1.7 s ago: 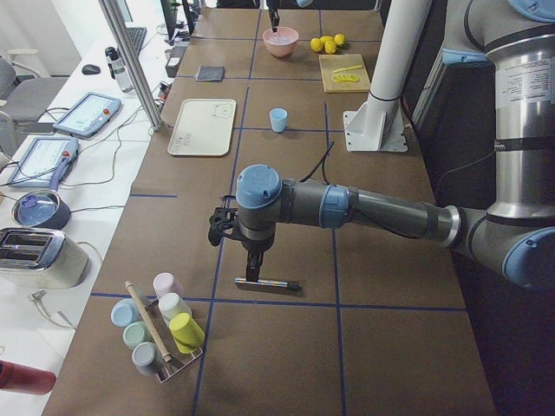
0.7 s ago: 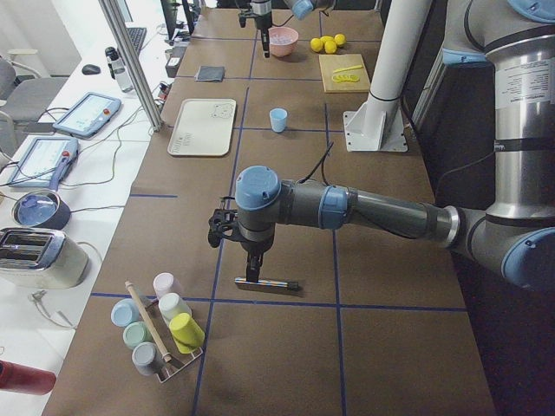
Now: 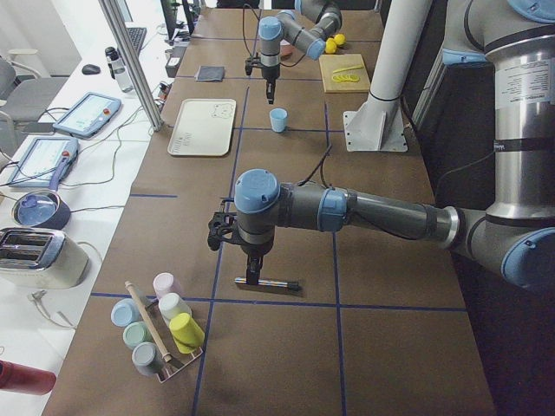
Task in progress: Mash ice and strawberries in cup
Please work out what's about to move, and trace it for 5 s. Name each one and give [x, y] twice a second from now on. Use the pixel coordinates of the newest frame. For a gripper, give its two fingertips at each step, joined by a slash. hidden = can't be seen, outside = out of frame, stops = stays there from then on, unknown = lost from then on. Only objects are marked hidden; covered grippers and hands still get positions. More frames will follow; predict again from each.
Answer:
robot's left gripper: [254, 280]/[259, 249] [254, 281]/[259, 249] [254, 281]/[259, 249] [254, 281]/[259, 250] [254, 281]/[259, 250] [253, 279]/[259, 249] [253, 261]/[259, 233] [257, 241]/[260, 215] [262, 232]/[263, 209] [259, 238]/[260, 217] [253, 243]/[254, 222]
robot's right gripper: [271, 103]/[272, 100] [277, 110]/[277, 107] [278, 111]/[278, 108] [277, 113]/[278, 105] [277, 114]/[278, 102] [275, 111]/[277, 99] [264, 94]/[266, 84] [252, 61]/[253, 53] [249, 30]/[247, 23] [257, 12]/[254, 5] [259, 8]/[257, 1]

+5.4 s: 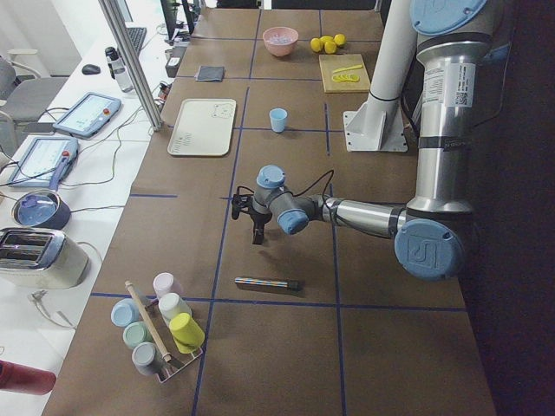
red strawberry: [259, 238] [259, 238] [259, 238] [258, 223] [256, 203] [259, 163] [264, 120] hidden hidden hidden hidden
robot's left gripper: [255, 244]/[256, 223] [257, 243]/[258, 224] [258, 244]/[258, 229] [257, 240]/[258, 233] [258, 220]/[258, 214] [253, 164]/[252, 158] [262, 126]/[260, 120] [273, 113]/[271, 108] [280, 114]/[279, 109] stops
robot's right gripper: [259, 8]/[257, 1] [259, 8]/[257, 1] [259, 7]/[256, 0] [259, 7]/[256, 0] [261, 7]/outside [269, 5]/outside [275, 5]/outside [277, 9]/[275, 3] stops

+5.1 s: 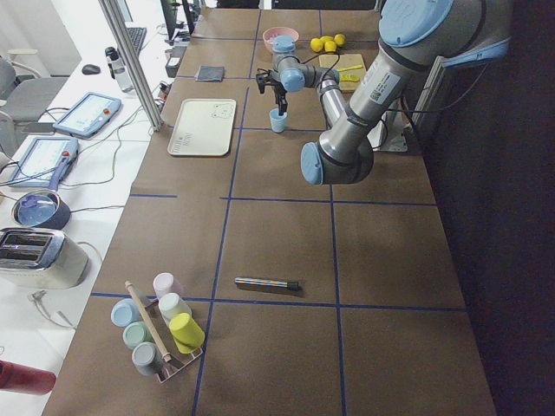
robot's left gripper: [281, 115]/[278, 106] [279, 117]/[275, 102] [271, 133]/[270, 117] [260, 165]/[263, 148] [250, 212]/[256, 192] [246, 257]/[252, 234] [249, 279]/[254, 255] [250, 288]/[254, 264] [249, 294]/[253, 270] stops

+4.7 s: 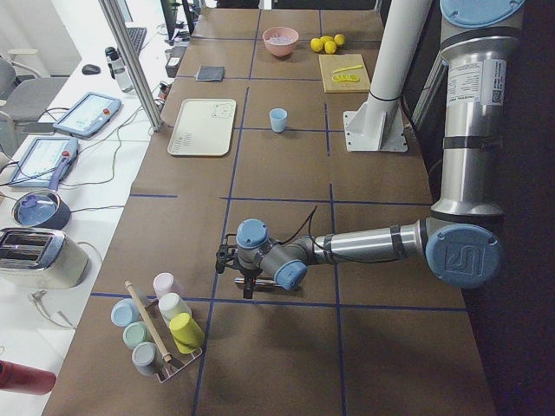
steel muddler with black tip: [267, 283] [267, 283] [267, 283] [267, 283] [266, 280] [264, 277] [262, 273] [248, 237] [231, 193] [214, 149] [231, 124]
robot's left gripper: [249, 294]/[253, 270] [250, 295]/[253, 271] [250, 295]/[253, 271] [250, 295]/[254, 271] [251, 294]/[254, 273] [251, 290]/[253, 279] [250, 282]/[252, 275] [228, 246]/[231, 238] [203, 196]/[206, 189] [197, 143]/[201, 136] [214, 94]/[218, 88]

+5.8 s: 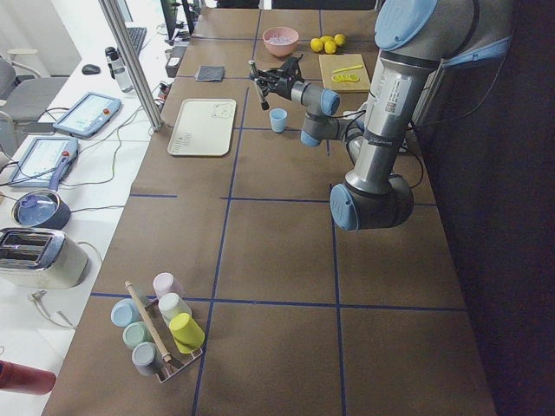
steel muddler with black tip: [259, 86] [262, 85] [265, 90] [269, 96] [271, 100] [271, 101] [271, 103] [270, 93] [268, 74] [258, 94] [248, 122]
robot's left gripper: [249, 77]/[254, 73] [257, 77]/[262, 73] [260, 79]/[264, 75] [262, 88]/[266, 84] [264, 90]/[269, 86] [264, 94]/[268, 90] [264, 94]/[268, 90] [264, 85]/[268, 81] [260, 68]/[265, 64] [252, 62]/[257, 57] [236, 104]/[239, 98]

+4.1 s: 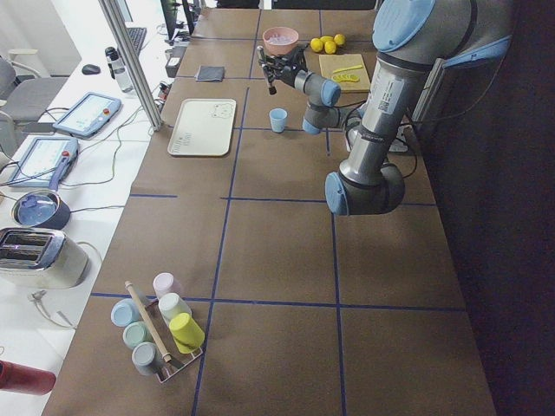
steel muddler with black tip: [267, 70] [257, 99] [246, 128] [247, 160] [259, 194] [264, 223] [270, 251] [273, 265] [276, 278] [277, 280] [277, 283]
robot's left gripper: [259, 63]/[263, 58] [250, 67]/[255, 62] [234, 113]/[237, 106] [240, 157]/[241, 150] [246, 194]/[245, 186] [249, 229]/[249, 221] [256, 255]/[257, 248] [259, 275]/[261, 267] [261, 281]/[262, 273] [262, 285]/[263, 275] [260, 293]/[263, 268]

